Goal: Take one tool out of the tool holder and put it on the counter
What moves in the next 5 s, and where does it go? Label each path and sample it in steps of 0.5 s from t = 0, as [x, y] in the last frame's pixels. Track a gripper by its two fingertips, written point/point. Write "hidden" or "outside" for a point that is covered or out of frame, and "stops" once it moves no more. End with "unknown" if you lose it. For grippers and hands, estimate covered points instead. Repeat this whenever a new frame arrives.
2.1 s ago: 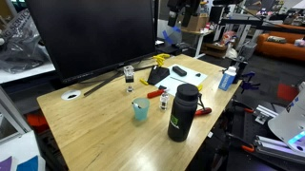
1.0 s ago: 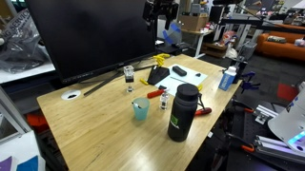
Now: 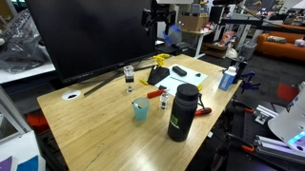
gripper: [166, 34]/[149, 36] [168, 45]/[152, 45] [165, 46]/[150, 45] [170, 48]/[155, 49] [171, 47]/[157, 49] [173, 49]/[158, 52] [174, 53]/[160, 56] [170, 54]/[157, 56] [170, 57]/[157, 60] [167, 57]/[155, 60] [167, 57]/[155, 59]

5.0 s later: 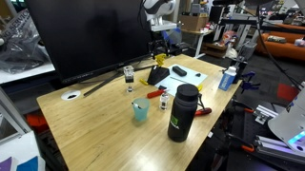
yellow T-handle hex key: [158, 62] [158, 62] [158, 62] [158, 62] [158, 62] [157, 62] [157, 62] [152, 59] [148, 57] [145, 57] [155, 61]
gripper: [167, 57]/[155, 59] [169, 58]/[158, 61] [166, 59]/[156, 61] [164, 59]/[154, 61] [163, 61]/[155, 63] [161, 61]/[157, 62] [160, 62]/[158, 62] [157, 59]/[156, 60] [151, 55]/[150, 55] [149, 57]/[147, 57] [152, 57]/[151, 57]

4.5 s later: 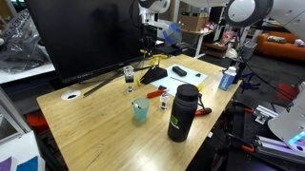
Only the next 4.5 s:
yellow T-handle hex key: [144, 57] [154, 61] [164, 65] [175, 70] [186, 75] [196, 79] [195, 81] [195, 81] [196, 82] [197, 95]
gripper: [149, 57]/[147, 57] [152, 57]/[150, 57] [168, 63]/[167, 63] [195, 64]/[194, 64] [205, 69]/[204, 69] [201, 74]/[200, 75] [199, 77]/[198, 78] [197, 76]/[196, 77] [198, 75]/[197, 76] [197, 73]/[194, 76]

